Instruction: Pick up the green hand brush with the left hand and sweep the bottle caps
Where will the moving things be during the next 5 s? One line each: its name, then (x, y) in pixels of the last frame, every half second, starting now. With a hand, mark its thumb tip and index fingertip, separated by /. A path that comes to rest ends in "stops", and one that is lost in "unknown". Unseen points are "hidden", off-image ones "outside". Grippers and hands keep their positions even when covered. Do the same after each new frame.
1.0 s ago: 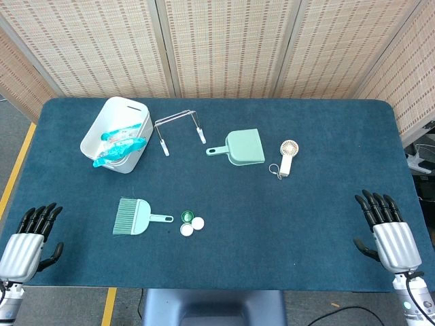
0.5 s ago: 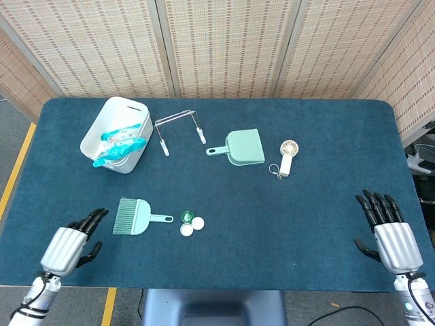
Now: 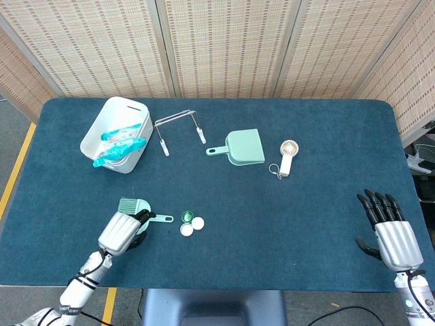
green hand brush: (139, 217) (139, 217) (139, 217) (138, 217) (137, 218) (143, 219) (154, 219) (168, 221) (184, 225) (209, 232) (218, 233)
left robot hand: (145, 232)/(154, 215) (156, 229)/(165, 212) (162, 227)/(170, 211) (159, 227)/(168, 212) (157, 227)/(166, 212) (160, 230)/(167, 215) (157, 228)/(167, 216) (169, 231)/(177, 221) (184, 235)/(194, 225) (208, 242)/(220, 232) (217, 244)/(229, 235)
right robot hand: (356, 238)/(358, 195) (359, 238)/(362, 194) (360, 239)/(363, 195) (360, 240)/(362, 195) (359, 240)/(362, 196) (358, 242)/(360, 198) (355, 244)/(356, 199) (357, 243)/(359, 198) (358, 242)/(360, 198) (361, 241)/(364, 196) (364, 240)/(369, 195)

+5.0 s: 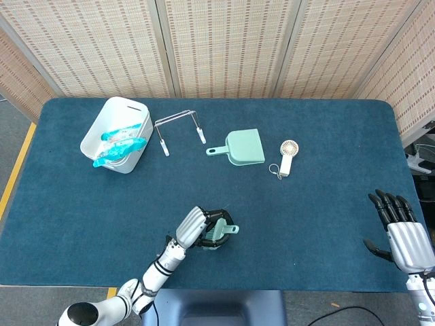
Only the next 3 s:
green hand brush: (218, 233) (212, 227) (215, 229) (196, 219) (158, 201) (140, 209) (139, 217)
left robot hand: (217, 244)/(229, 235) (211, 236)/(224, 228) (213, 238)/(226, 230) (196, 227)/(207, 217) (158, 218)/(169, 207) (144, 225)/(155, 216) (145, 234)/(158, 225)
right robot hand: (364, 240)/(369, 195) (364, 240)/(368, 196) (364, 240)/(369, 195) (362, 240)/(366, 196) (360, 241)/(362, 197) (357, 242)/(359, 198) (356, 242)/(358, 198)

